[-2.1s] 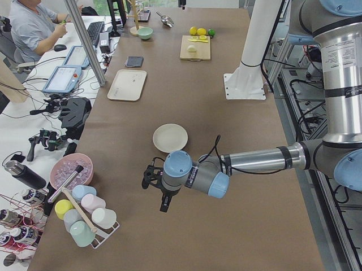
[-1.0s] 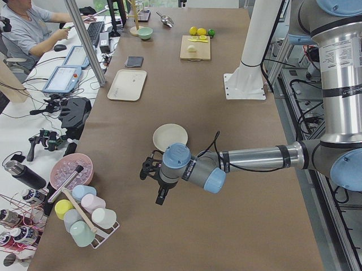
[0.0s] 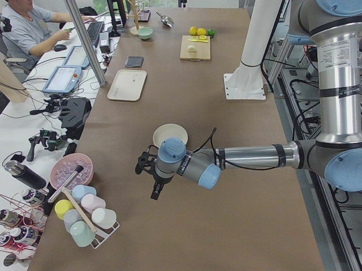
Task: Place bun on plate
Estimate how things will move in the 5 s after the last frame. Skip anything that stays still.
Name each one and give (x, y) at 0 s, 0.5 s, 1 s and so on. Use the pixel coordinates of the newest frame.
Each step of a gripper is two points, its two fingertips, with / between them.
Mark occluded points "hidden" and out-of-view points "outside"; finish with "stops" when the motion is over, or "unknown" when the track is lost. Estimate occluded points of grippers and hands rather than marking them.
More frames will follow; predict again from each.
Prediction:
round cream plate: (170, 138) (170, 138) (170, 138) (170, 138) (170, 138) (170, 138) (170, 138) (170, 138) (170, 128) (169, 115) (169, 103)
robot's left gripper: (158, 198)/(165, 179) (159, 197)/(166, 179) (160, 197)/(165, 178) (159, 192)/(165, 174) (158, 188)/(164, 170) (158, 185)/(164, 167) (160, 169)/(164, 153) (168, 157)/(171, 145) (171, 155)/(173, 146) (171, 142)/(171, 141) (171, 110)/(171, 110)
robot's right gripper: (185, 7)/(183, 2) (186, 7)/(184, 2) (187, 7)/(185, 3) (187, 7)/(185, 3) (187, 7)/(185, 3) (187, 7)/(185, 3) (187, 8)/(185, 4) (187, 9)/(185, 5) (187, 10)/(185, 5) (185, 10)/(183, 6) (178, 19)/(178, 14)

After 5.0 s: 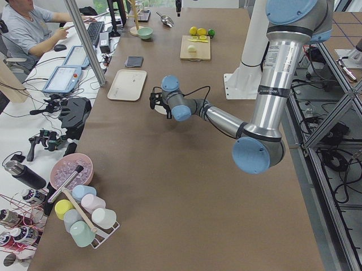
round cream plate: (169, 104) (174, 92) (179, 81) stops
small pale bun: (192, 49) (192, 49) (192, 49) (192, 49) (192, 49) (189, 55) (184, 65) (179, 75) (180, 78) (180, 81) (180, 82)
robot's left gripper: (170, 112)/(170, 112) (178, 93)/(178, 93) (181, 91)/(181, 91) (181, 92)/(181, 91) (181, 93)/(180, 86) (175, 94)/(173, 83) (166, 109)/(167, 98) (161, 122)/(163, 110) stops
robot's right gripper: (179, 18)/(178, 13) (183, 33)/(182, 28) (190, 46)/(189, 40) (191, 48)/(191, 42) (190, 49)/(190, 46) (188, 49)/(188, 49) (182, 59)/(182, 59) (178, 75)/(177, 74) (178, 79)/(178, 79) (178, 80)/(178, 78) (177, 80)/(177, 73)

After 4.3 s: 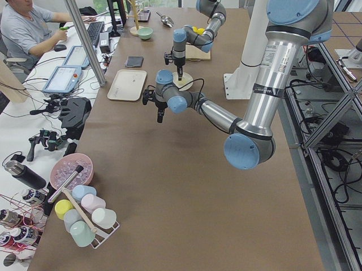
robot's left gripper: (160, 122)/(162, 110) (160, 122)/(162, 110) (159, 122)/(161, 110) (148, 133)/(152, 120) (147, 170)/(154, 153) (159, 191)/(164, 171) (159, 192)/(164, 171) (159, 195)/(164, 174) stops
robot's right gripper: (178, 80)/(178, 79) (178, 81)/(178, 76) (174, 73)/(174, 66) (169, 42)/(168, 36) (172, 14)/(169, 8) (175, 6)/(173, 1) (177, 4)/outside (178, 3)/outside stops

